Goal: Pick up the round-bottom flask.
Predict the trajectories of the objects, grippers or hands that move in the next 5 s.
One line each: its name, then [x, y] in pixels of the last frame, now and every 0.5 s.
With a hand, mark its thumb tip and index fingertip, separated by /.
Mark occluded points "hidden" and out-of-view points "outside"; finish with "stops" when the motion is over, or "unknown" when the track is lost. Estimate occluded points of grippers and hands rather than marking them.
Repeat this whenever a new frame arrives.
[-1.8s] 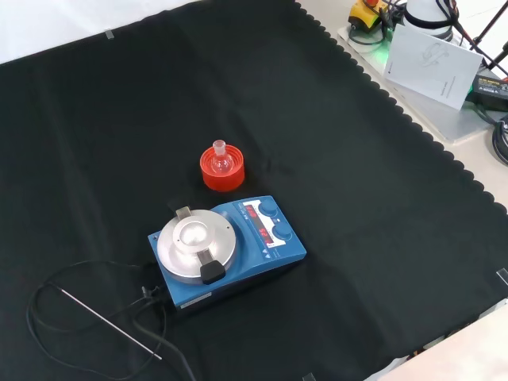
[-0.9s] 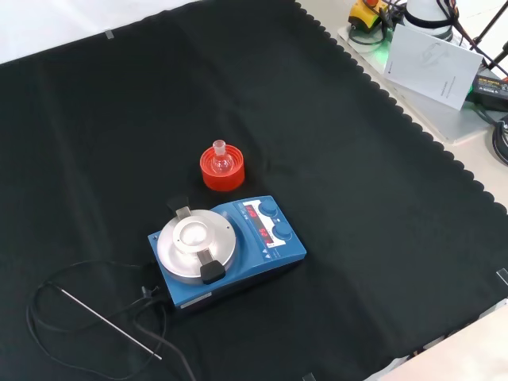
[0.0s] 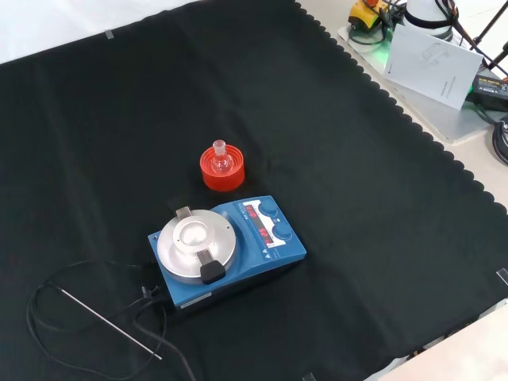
white and black robot hand: outside outside outside outside [282, 16]/[216, 2] [272, 27]/[208, 16] [260, 40]/[199, 33] [255, 47]/[195, 41] [250, 55]/[191, 50] [248, 73]/[189, 71] [250, 86]/[193, 88]

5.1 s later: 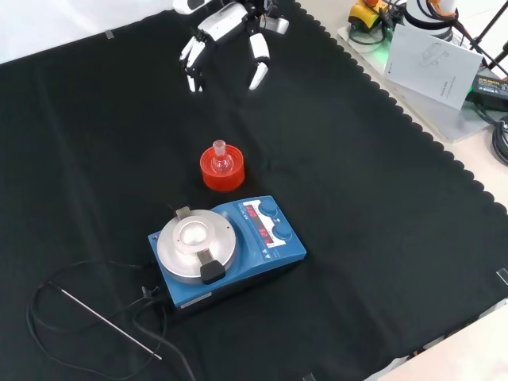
white and black robot hand: [251, 89]/[194, 91] [252, 103]/[196, 106] [249, 100]/[192, 102] [241, 95]/[183, 97] [234, 97]/[176, 98] [232, 108]/[174, 111] [232, 121]/[175, 125] [232, 129]/[176, 134] [232, 135]/[178, 140] [233, 138]/[180, 145] [235, 140]/[182, 145]

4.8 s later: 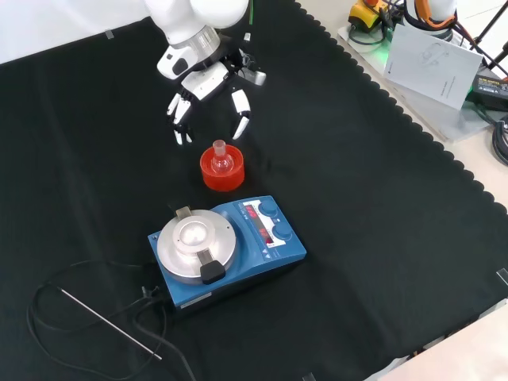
white and black robot hand: [234, 138]/[181, 144] [237, 142]/[185, 148] [240, 145]/[188, 152] [247, 146]/[196, 153] [253, 149]/[202, 155] [249, 151]/[203, 158] [243, 151]/[208, 157] [237, 151]/[212, 157] [232, 151]/[214, 156] [233, 153]/[212, 158] [234, 155]/[211, 161]

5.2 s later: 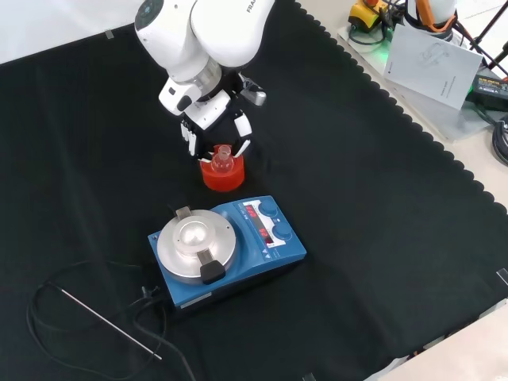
round-bottom glass flask: [223, 161] [222, 162] [222, 162] [221, 161] [220, 159] [220, 157] [219, 154] [220, 148] [221, 145] [225, 145] [226, 143]
white and black robot hand: [235, 156]/[210, 162] [232, 157]/[214, 160] [231, 157]/[214, 160] [230, 156]/[214, 159] [229, 151]/[213, 155] [229, 149]/[213, 153] [228, 145]/[213, 150] [228, 139]/[213, 143] [230, 137]/[214, 141] [234, 137]/[219, 141] [235, 135]/[220, 139]

